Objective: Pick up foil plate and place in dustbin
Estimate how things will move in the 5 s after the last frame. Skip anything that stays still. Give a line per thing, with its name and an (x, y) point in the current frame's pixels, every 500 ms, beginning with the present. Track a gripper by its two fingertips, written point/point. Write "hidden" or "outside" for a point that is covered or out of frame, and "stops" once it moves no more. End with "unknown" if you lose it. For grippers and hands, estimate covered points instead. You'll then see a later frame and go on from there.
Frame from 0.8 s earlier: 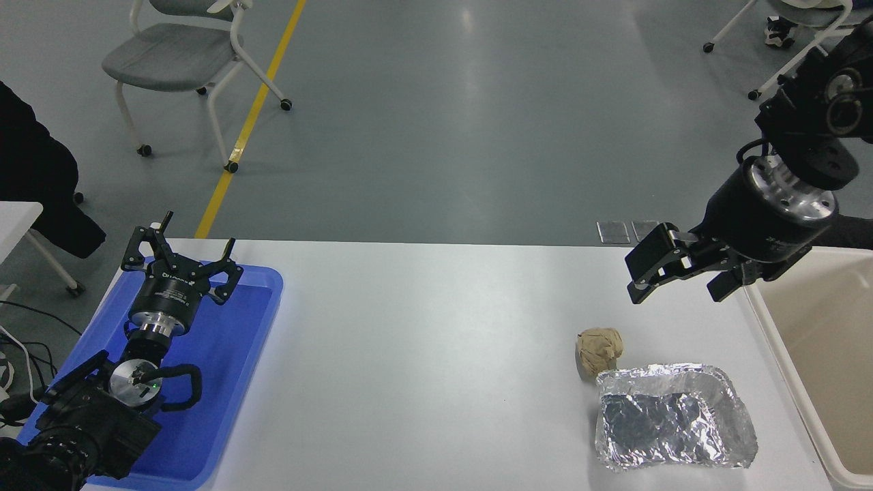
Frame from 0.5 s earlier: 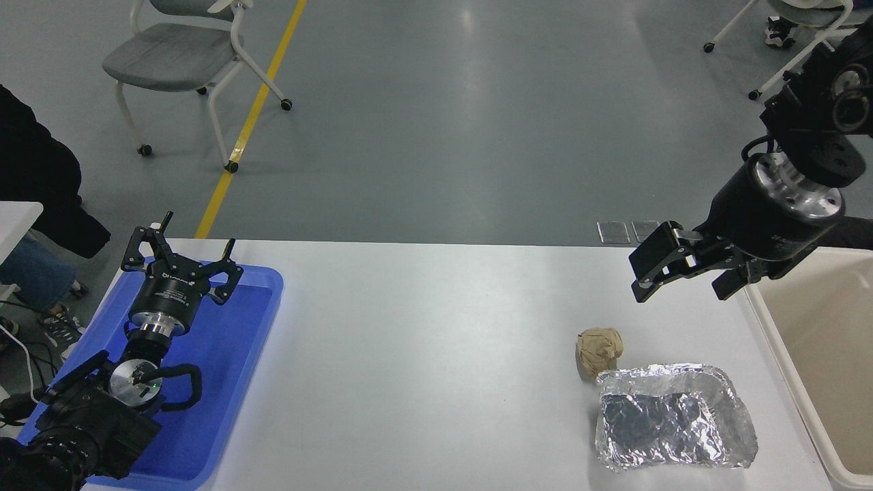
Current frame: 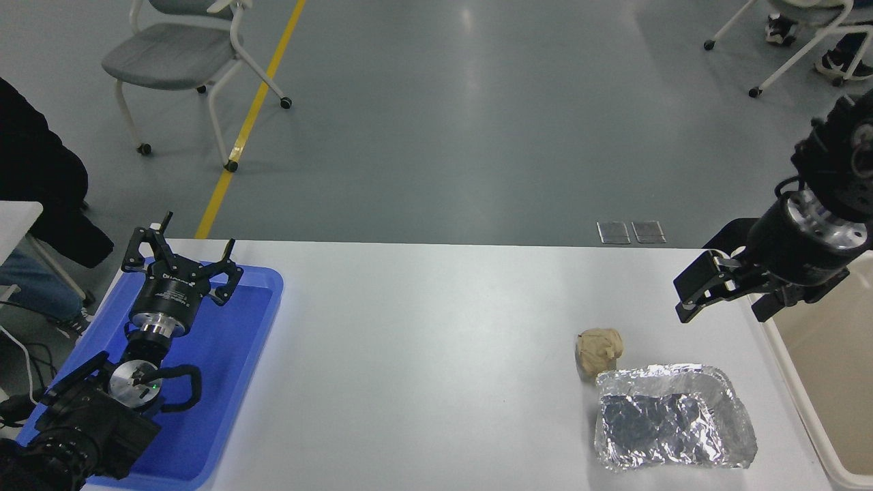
foil plate: (675, 416) (675, 416) (675, 416) (674, 415) (672, 409) (689, 377) (730, 322) (777, 280) (828, 269) (854, 297) (847, 340)
robot's right gripper: (687, 315)/(758, 314) (713, 363)/(775, 363) (711, 408)/(769, 408) (724, 423)/(724, 423) (723, 420)/(723, 420) (742, 377)/(742, 377) (821, 286)/(821, 286) (855, 263)/(855, 263) outside outside outside

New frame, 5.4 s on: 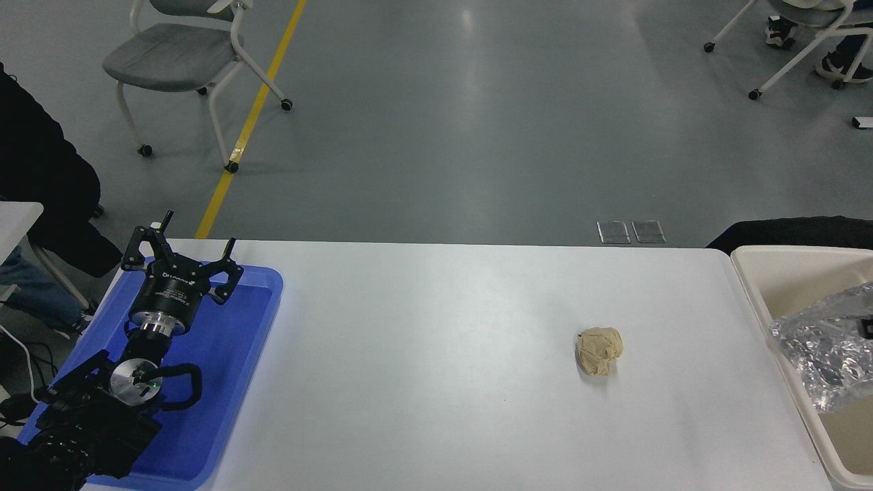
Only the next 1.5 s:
foil plate: (843, 346) (832, 428) hidden hidden
robot's right gripper: outside outside (836, 290)/outside (684, 311)/(744, 307)

